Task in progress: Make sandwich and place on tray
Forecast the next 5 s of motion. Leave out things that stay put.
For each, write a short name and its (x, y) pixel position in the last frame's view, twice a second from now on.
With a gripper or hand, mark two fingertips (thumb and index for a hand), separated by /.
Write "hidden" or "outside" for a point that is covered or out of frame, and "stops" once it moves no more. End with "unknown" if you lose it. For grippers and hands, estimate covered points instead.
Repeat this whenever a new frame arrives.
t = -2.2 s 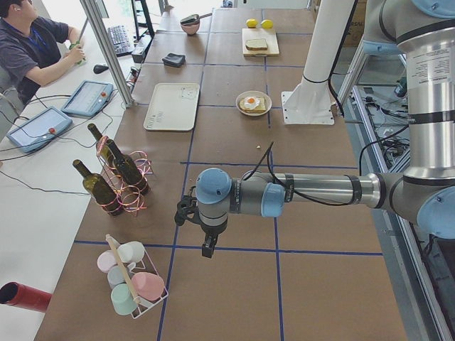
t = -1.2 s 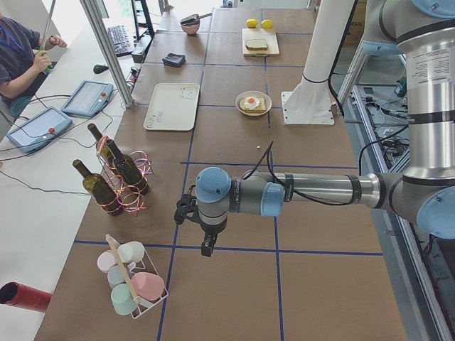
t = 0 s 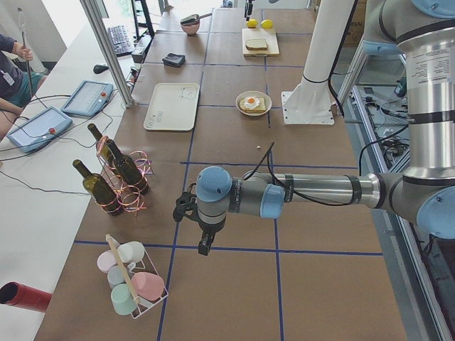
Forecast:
plain bread slice: (257, 44) (257, 44) (257, 44) (257, 44) (257, 44) (258, 45) (259, 45) (258, 46) (251, 49) (244, 53) (244, 70)
hand on the left: outside outside outside outside (23, 95)/(27, 99) (22, 98)/(26, 102) (21, 101)/(25, 105) (21, 104)/(23, 108) (20, 103)/(23, 107) (19, 103)/(23, 107) (14, 106)/(18, 110)
hand on the right: (28, 50)/(32, 55) (34, 62)/(38, 66) (40, 74)/(44, 77) (44, 53)/(50, 56) (49, 23)/(55, 26) (46, 20)/(53, 23) (43, 21)/(49, 23) (41, 23)/(46, 25) (42, 34)/(48, 35) (44, 46)/(50, 45) (43, 51)/(48, 50)
robot's right gripper: (248, 25)/(246, 22) (249, 39)/(248, 35) (250, 45)/(250, 42) (251, 46)/(250, 44) (252, 47)/(251, 44) (251, 46)/(251, 45) (252, 45)/(252, 45) (254, 44)/(254, 44) (250, 39)/(250, 39) (238, 44)/(238, 44) (237, 65)/(236, 65)

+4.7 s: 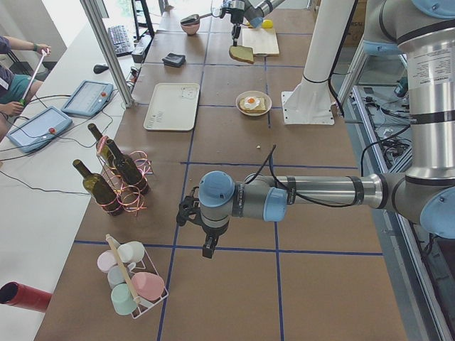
plain bread slice: (242, 54) (245, 79) (248, 92) (249, 98) stops
hand on the left: (19, 103)/(23, 107) (11, 108)/(15, 112) (6, 114)/(9, 118) (3, 117)/(7, 121) (4, 117)/(8, 121) (6, 117)/(9, 121) outside outside outside outside (25, 100)/(21, 106)
hand on the right: (45, 50)/(50, 48) (42, 52)/(47, 50) (38, 54)/(44, 51) (37, 53)/(43, 51) (37, 51)/(44, 48) (36, 48)/(43, 46) (35, 48)/(42, 45) (38, 49)/(45, 46) (43, 50)/(51, 46) (45, 50)/(53, 46) outside
robot's left gripper: (210, 252)/(219, 227) (210, 252)/(219, 227) (210, 252)/(219, 227) (210, 252)/(218, 227) (209, 251)/(218, 226) (206, 248)/(216, 224) (192, 237)/(207, 216) (171, 206)/(191, 192) (178, 174)/(196, 159) (210, 141)/(224, 126) (228, 139)/(235, 123)
robot's right gripper: (236, 49)/(236, 49) (238, 72)/(238, 73) (244, 88)/(244, 88) (242, 94)/(242, 94) (240, 95)/(239, 95) (228, 80)/(228, 78) (216, 61)/(217, 55) (217, 40)/(215, 33) (229, 16)/(227, 10) (243, 11)/(241, 5) (245, 11)/(244, 5)

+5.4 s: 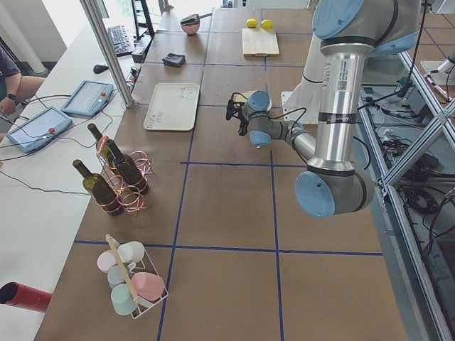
plain bread slice: (249, 99) (249, 99) (249, 99) (249, 99) (248, 98) (239, 95) (212, 86) (190, 84) (173, 91) (165, 95) (165, 95)
round white plate: (253, 104) (253, 104) (253, 104) (253, 104) (253, 102) (243, 99) (217, 91) (194, 89) (178, 95) (170, 99) (170, 100)
robot's left gripper: (240, 132)/(243, 117) (247, 121)/(248, 112) (251, 120)/(251, 113) (252, 119)/(253, 113) (253, 116)/(253, 116) (250, 113)/(250, 113) (224, 102)/(225, 101) (188, 98)/(188, 97) (172, 104)/(172, 103) (169, 112)/(169, 111) (168, 113)/(170, 107)

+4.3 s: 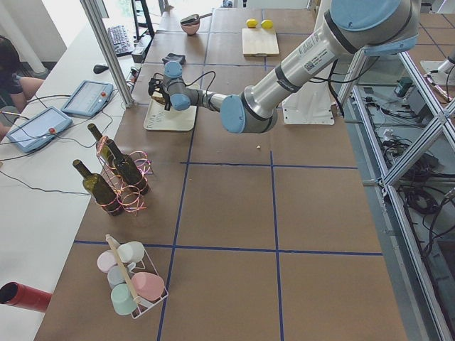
robot's left gripper: (169, 109)/(169, 108) (169, 112)/(169, 111) (164, 113)/(168, 101) (167, 115)/(174, 102) (176, 130)/(187, 118) (178, 177)/(191, 160) (199, 232)/(210, 210) (219, 254)/(228, 230) (226, 259)/(233, 234) (227, 261)/(235, 236) (228, 263)/(235, 237)

